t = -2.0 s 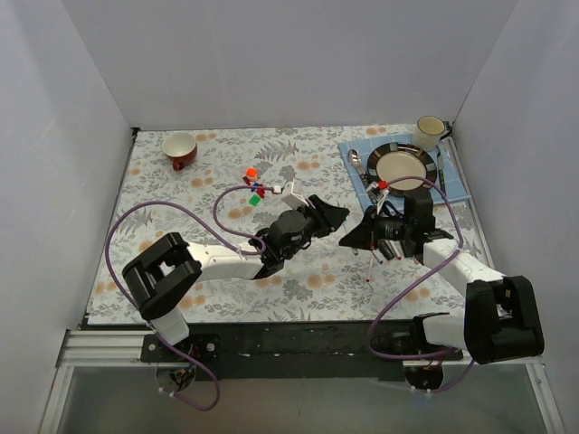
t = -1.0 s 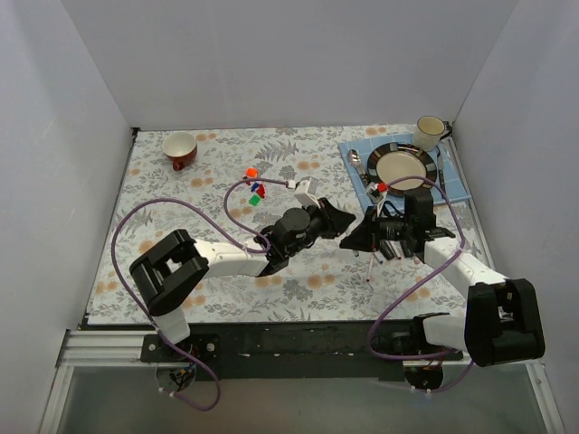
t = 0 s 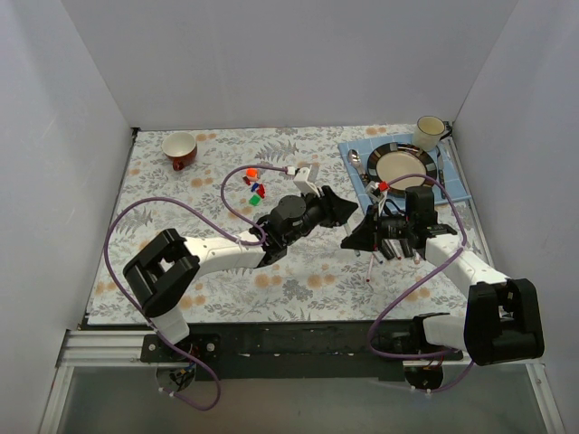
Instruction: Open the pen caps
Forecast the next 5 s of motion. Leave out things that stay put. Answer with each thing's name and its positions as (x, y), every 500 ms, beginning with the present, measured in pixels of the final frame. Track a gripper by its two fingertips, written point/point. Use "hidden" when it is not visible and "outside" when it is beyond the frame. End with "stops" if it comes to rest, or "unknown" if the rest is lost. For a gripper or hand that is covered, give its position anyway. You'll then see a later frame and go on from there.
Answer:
white pen with teal tip: (351, 238) (351, 238) (349, 227) (347, 224) (348, 235) (348, 237) (349, 237) (347, 235) hidden hidden (383, 219)
teal pen cap: hidden hidden hidden (337, 211) (337, 222) (337, 223) hidden hidden hidden hidden (254, 193)
robot's left gripper: (348, 203)/(357, 203) (352, 206)/(356, 207) (343, 201)/(346, 201) (284, 122)/(285, 122) (305, 196)/(318, 193) (336, 214)/(343, 213) (344, 220)/(348, 220) (335, 214)/(337, 214) (271, 162)/(273, 160) (253, 205)/(256, 203) (243, 193)/(252, 188)
robot's right gripper: (341, 243)/(341, 242) (341, 242)/(342, 241) (340, 239)/(341, 237) (342, 242)/(342, 241) (342, 244)/(342, 243) (342, 244)/(342, 243) (343, 244)/(343, 242) (340, 240)/(340, 239) (346, 240)/(347, 238) (362, 230)/(363, 229) (368, 229)/(370, 228)

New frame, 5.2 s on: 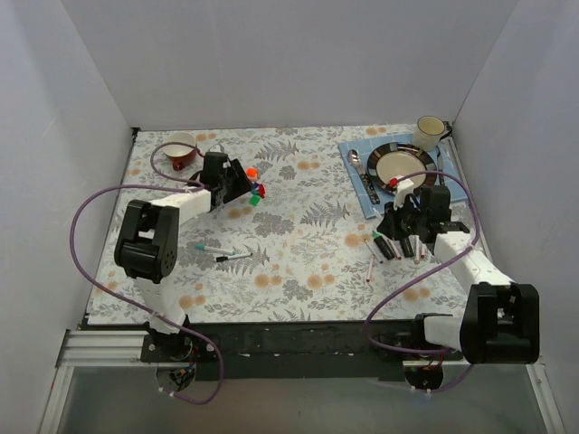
white pen with teal tip: (383, 219) (423, 246) (423, 246) (423, 246) (423, 246) (423, 246) (423, 246) (423, 246) (423, 246) (423, 246) hidden
white pen with mint tip: (216, 250) (216, 250) (216, 250) (216, 250) (216, 250) (216, 250) (216, 249) (216, 249) (223, 232) (252, 220) (316, 237)
robot's left gripper: (239, 192)/(252, 185) (217, 177)/(245, 172) (209, 196)/(238, 193) (215, 220)/(240, 208) (213, 242)/(227, 223) (203, 245)/(208, 236) (200, 247)/(204, 240) (198, 246)/(201, 242) (201, 239)/(204, 236) (232, 203)/(234, 199) (312, 220)/(316, 219)
robot's right gripper: (379, 228)/(381, 227) (393, 238)/(395, 237) (392, 239)/(401, 235) (358, 231)/(365, 214) (356, 238)/(364, 216) (357, 237)/(366, 215) (358, 237)/(367, 214) (358, 236)/(368, 214) (359, 236)/(368, 214) (344, 256)/(346, 235) (330, 256)/(335, 243)

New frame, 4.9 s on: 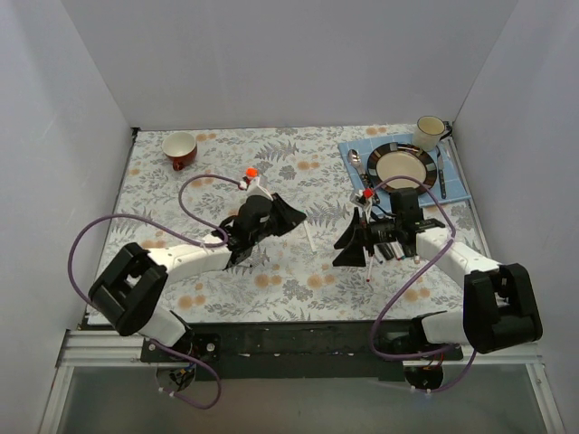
white pen with mint tip: (308, 235) (337, 240) (341, 240) (342, 240) (342, 240) (342, 240) (339, 237) (341, 238) (346, 242) hidden hidden
robot's left gripper: (301, 216)/(304, 214) (331, 219)/(334, 218) (333, 215)/(339, 213) (335, 217)/(344, 215) (337, 219)/(343, 218) (339, 217)/(342, 217) (334, 205)/(337, 205) (282, 147)/(285, 146) (256, 161)/(258, 159) (245, 203)/(248, 201) (238, 201)/(248, 194)
robot's right gripper: (332, 261)/(334, 246) (327, 247)/(336, 237) (332, 242)/(332, 241) (331, 247)/(331, 246) (330, 247)/(331, 246) (331, 248)/(331, 247) (328, 238)/(329, 236) (325, 252)/(326, 251) (341, 242)/(343, 240) (368, 226)/(370, 225) (377, 231)/(379, 230)

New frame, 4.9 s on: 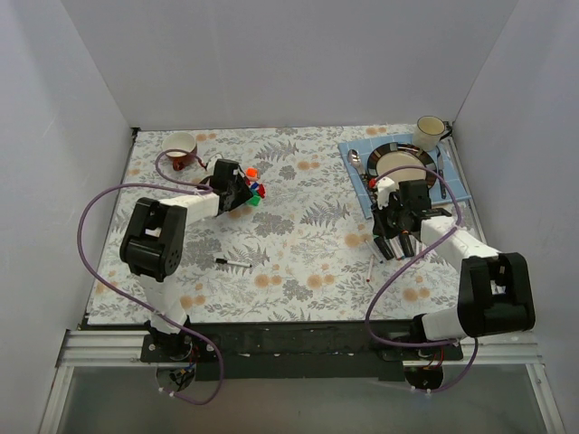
white pen with black tip: (235, 263) (235, 263) (235, 263) (235, 263) (235, 263) (235, 268) (253, 260) (289, 246) (317, 243) (346, 240) (346, 240)
black pen cap: (221, 261) (221, 261) (221, 261) (221, 261) (221, 261) (222, 262) (244, 250) (283, 231) (311, 228) (340, 224) (341, 226)
robot's left gripper: (239, 200)/(248, 194) (233, 186)/(252, 173) (228, 230)/(242, 214) (214, 256)/(224, 239) (212, 263)/(223, 245) (216, 265)/(221, 258) (226, 253)/(228, 250) (293, 227)/(296, 226) (334, 227)/(336, 227) (339, 217)/(341, 217) (345, 215)/(350, 215)
robot's right gripper: (375, 230)/(377, 229) (382, 237)/(388, 234) (377, 233)/(385, 226) (373, 233)/(381, 226) (373, 233)/(380, 226) (372, 232)/(380, 225) (366, 237)/(375, 225) (346, 252)/(355, 228) (338, 249)/(344, 236) (336, 243)/(339, 240) (338, 243)/(338, 243)

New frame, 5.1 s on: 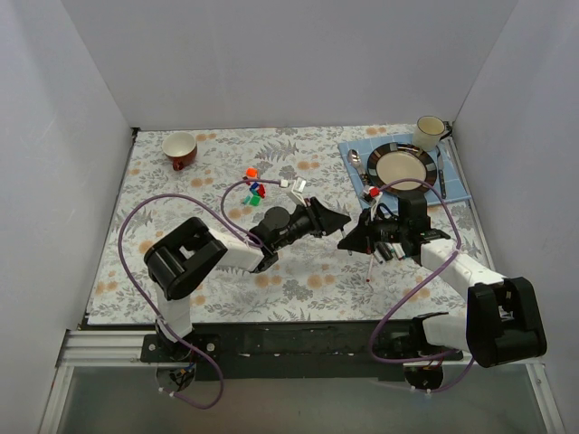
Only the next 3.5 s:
white pen with black tip: (346, 240) (346, 240) (348, 239) (349, 239) hidden hidden (388, 243) (383, 238)
black pen cap: (341, 226) hidden hidden hidden hidden (263, 202) stops
robot's left gripper: (346, 217)/(350, 217) (349, 218)/(351, 218) (322, 159)/(324, 158) (288, 165)/(290, 164) (260, 187)/(263, 186) (249, 193)/(258, 191) (227, 165)/(256, 159) (229, 171)/(258, 170)
robot's right gripper: (338, 243)/(338, 243) (339, 244)/(339, 244) (336, 237)/(336, 237) (349, 236)/(349, 236) (377, 226)/(377, 226) (380, 229)/(380, 229) (383, 236)/(385, 235) (388, 228)/(402, 221)

